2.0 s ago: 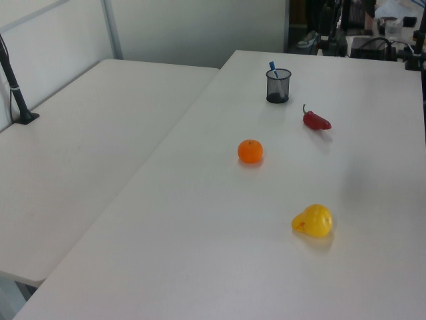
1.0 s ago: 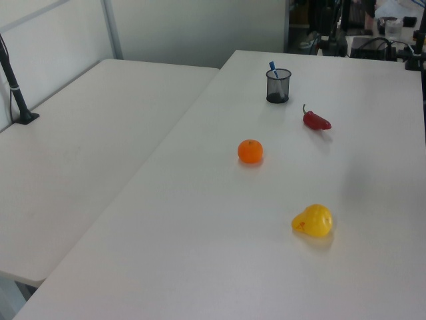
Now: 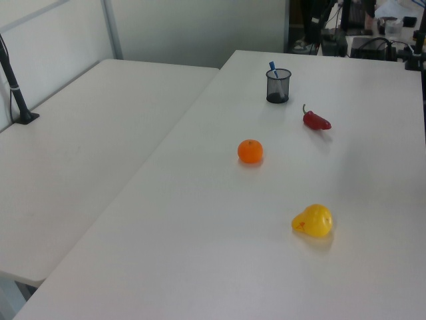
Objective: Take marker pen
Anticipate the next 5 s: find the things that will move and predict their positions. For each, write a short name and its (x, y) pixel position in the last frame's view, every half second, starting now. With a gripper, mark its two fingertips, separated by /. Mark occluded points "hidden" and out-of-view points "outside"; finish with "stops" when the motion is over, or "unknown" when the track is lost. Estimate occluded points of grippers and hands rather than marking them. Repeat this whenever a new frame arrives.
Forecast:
black robot gripper: (313, 31)/(327, 21) (305, 19)/(319, 10) (293, 14)/(307, 7) (287, 24)/(299, 16) (282, 37)/(292, 28) (276, 48)/(285, 39) (272, 59)/(280, 50) (267, 65)/(276, 57) (266, 67)/(274, 59) (266, 69)/(274, 62) (268, 68)/(272, 64)

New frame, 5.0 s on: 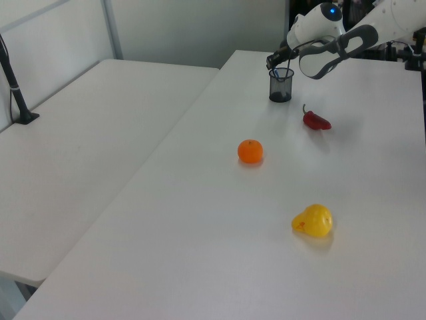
blue and white marker pen: (279, 81) (277, 65) (282, 36) (290, 38) (300, 57) (313, 95) (319, 135) (307, 166) (295, 174) (291, 176) (290, 181)
black robot gripper: (268, 68)/(272, 64) (268, 50)/(271, 46) (273, 20)/(277, 16) (278, 24)/(281, 19) (283, 46)/(287, 41) (290, 92)/(292, 86) (294, 135)/(297, 129) (282, 164)/(286, 157) (271, 170)/(275, 164) (267, 171)/(272, 165) (264, 170)/(275, 157)

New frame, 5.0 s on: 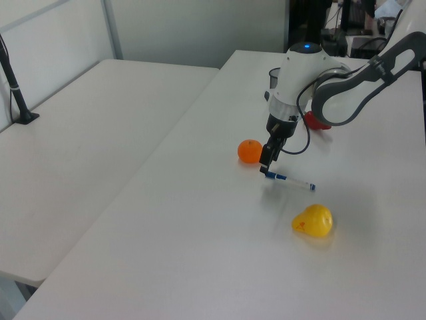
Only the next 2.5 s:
black robot gripper: (263, 173)/(274, 160) (270, 143)/(284, 128) (309, 83)/(325, 69) (327, 60)/(343, 49) (325, 48)/(339, 37) (318, 44)/(332, 34)

